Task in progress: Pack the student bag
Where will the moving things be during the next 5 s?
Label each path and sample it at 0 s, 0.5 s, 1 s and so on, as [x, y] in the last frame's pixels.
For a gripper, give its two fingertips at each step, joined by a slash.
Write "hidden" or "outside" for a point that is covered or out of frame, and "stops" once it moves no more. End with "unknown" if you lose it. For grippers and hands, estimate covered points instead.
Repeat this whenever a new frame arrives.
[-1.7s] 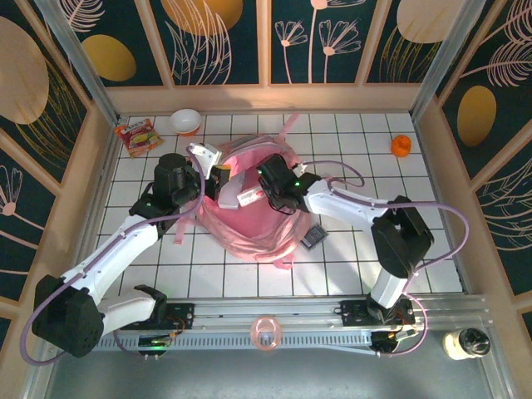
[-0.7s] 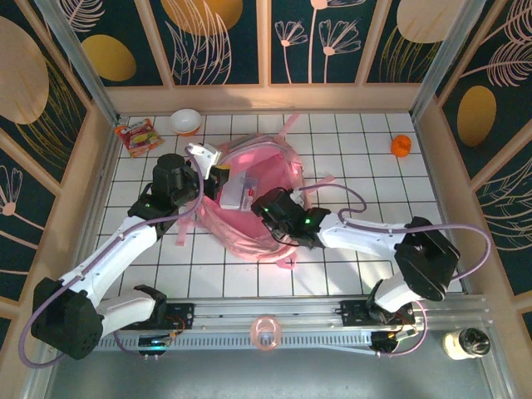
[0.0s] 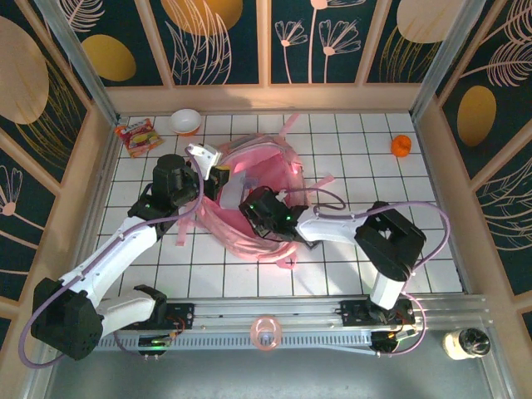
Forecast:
small clear case with red label: [249, 193] [250, 185] [251, 181] hidden hidden hidden hidden hidden hidden hidden hidden
robot's left gripper: [226, 165]/[229, 166] [226, 166]/[229, 167] [226, 172]/[234, 181] [210, 171]/[227, 180] [204, 187]/[220, 188] [189, 197]/[206, 192] [194, 206]/[206, 199] [197, 209]/[208, 203] [202, 209]/[206, 207] [201, 208]/[202, 208] [196, 206]/[196, 206]
robot's right gripper: [244, 209]/[251, 219] [249, 186]/[252, 193] [264, 192]/[272, 200] [286, 206]/[300, 210] [257, 216]/[275, 203] [250, 243]/[264, 230] [249, 221]/[263, 218] [237, 223]/[248, 225] [241, 218]/[252, 221] [243, 214]/[252, 218] [241, 203]/[250, 208]

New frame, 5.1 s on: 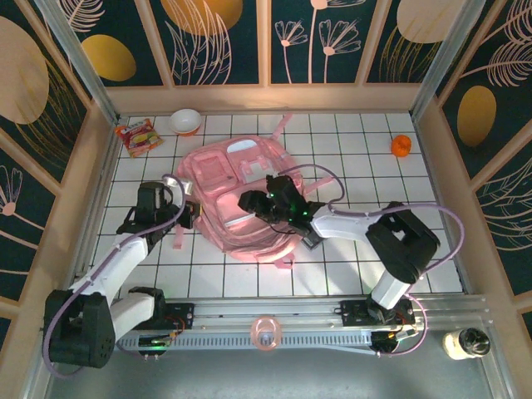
small gray calculator: [315, 237] hidden [320, 234] [323, 232] hidden hidden hidden hidden hidden hidden [333, 222]
robot's left gripper: [198, 205]/[198, 205] [200, 207]/[200, 207] [200, 209]/[200, 209] [207, 214]/[207, 214] [227, 229]/[227, 229] [257, 239]/[258, 241] [253, 220]/[262, 245] [243, 209]/[252, 230] [255, 225]/[255, 225] [257, 227]/[257, 227] [258, 223]/[258, 223]
robot's right gripper: [241, 202]/[252, 207] [259, 231]/[270, 239] [263, 227]/[270, 235] [266, 226]/[266, 226] [264, 201]/[264, 201] [263, 200]/[263, 200] [267, 203]/[267, 203] [261, 203]/[261, 203] [266, 208]/[274, 209] [263, 243]/[273, 245] [262, 247]/[273, 249]

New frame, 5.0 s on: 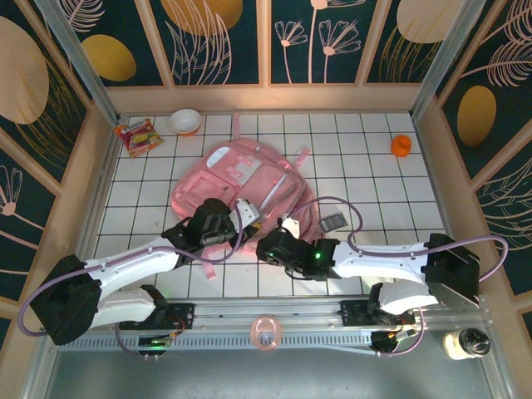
pink backpack: [245, 197] [245, 197] [245, 196] [248, 193] [251, 190] [254, 188] stops
robot's left gripper: [258, 223]/[258, 223] [259, 222]/[259, 222] [257, 219]/[257, 219] [237, 206]/[250, 219] [210, 218]/[225, 214] [213, 217]/[226, 210] [221, 232]/[228, 222] [231, 227]/[236, 220] [234, 223]/[234, 223] stops
robot's right gripper: [262, 247]/[273, 249] [271, 240]/[275, 241] [274, 236]/[275, 236] [280, 235]/[280, 235] [263, 232]/[263, 232] [253, 240]/[253, 240] [253, 241]/[253, 241] [251, 238]/[251, 238] stops

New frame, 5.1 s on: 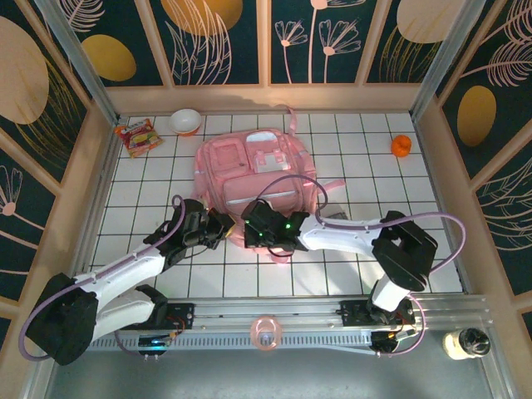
pink backpack: [255, 189] [256, 190] [262, 191] [266, 191] [267, 191] [266, 190] [260, 188] stops
robot's left gripper: [234, 223]/[234, 223] [222, 213]/[222, 213] [206, 195]/[212, 188] [213, 217]/[218, 209] [229, 217]/[229, 217] [229, 209]/[229, 209] [224, 204]/[224, 204] [225, 205]/[227, 203] [234, 220]/[241, 212] [238, 218]/[238, 218] [238, 217]/[238, 217]
robot's right gripper: [251, 235]/[251, 235] [268, 230]/[268, 230] [236, 233]/[237, 233] [235, 233]/[236, 233] [236, 232]/[236, 232] [261, 224]/[261, 224] [286, 217]/[286, 217] [288, 213]/[288, 213] [274, 225]/[274, 225] [270, 225]/[270, 225] [275, 228]/[275, 228]

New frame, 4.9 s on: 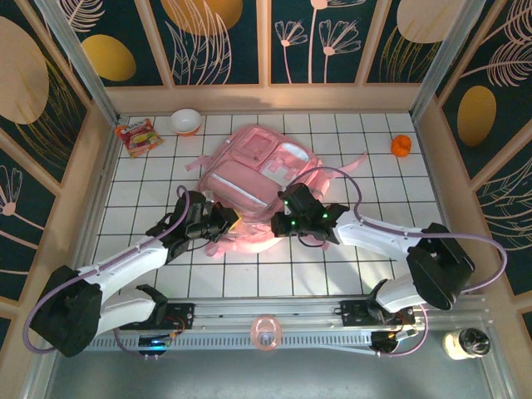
robot's left gripper: [238, 217]/[238, 217] [238, 217]/[238, 217] [238, 217]/[238, 217] [238, 214]/[239, 214] [237, 215]/[238, 214] [230, 207]/[240, 201] [229, 184]/[241, 199] [240, 196]/[244, 217] [252, 195]/[253, 219] [251, 199]/[252, 218] [250, 200]/[250, 200]
robot's right gripper: [275, 226]/[275, 226] [274, 228]/[278, 228] [277, 229]/[277, 229] [294, 212]/[294, 212] [309, 206]/[309, 206] [303, 207]/[311, 209] [303, 205]/[310, 207] [315, 193]/[323, 192] [319, 187]/[330, 185] [317, 185]/[331, 182] [301, 200]/[316, 190]

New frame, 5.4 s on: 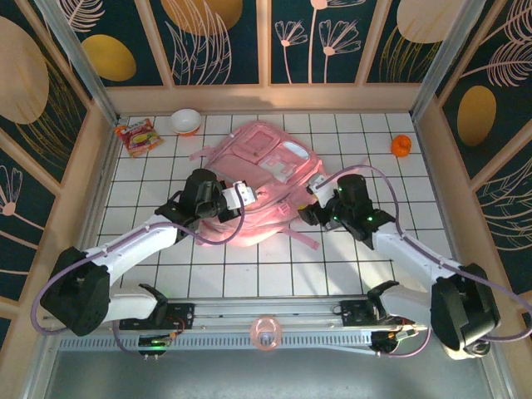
robot's left gripper: [247, 195]/[247, 195] [248, 193]/[248, 193] [250, 191]/[250, 191] [250, 190]/[250, 190] [249, 190]/[250, 190] [249, 190]/[249, 190] [247, 186]/[250, 192] [234, 178]/[241, 201] [244, 194]/[246, 209] [246, 201]/[246, 202] [246, 201]/[246, 202]
robot's right gripper: [299, 208]/[310, 195] [287, 211]/[294, 198] [283, 205]/[285, 200] [288, 196]/[288, 196] [287, 193]/[299, 181] [284, 195]/[298, 185] [309, 179]/[323, 175] [282, 201]/[292, 188] [273, 211]/[281, 197] [269, 210]/[277, 197] [264, 211]/[268, 201]

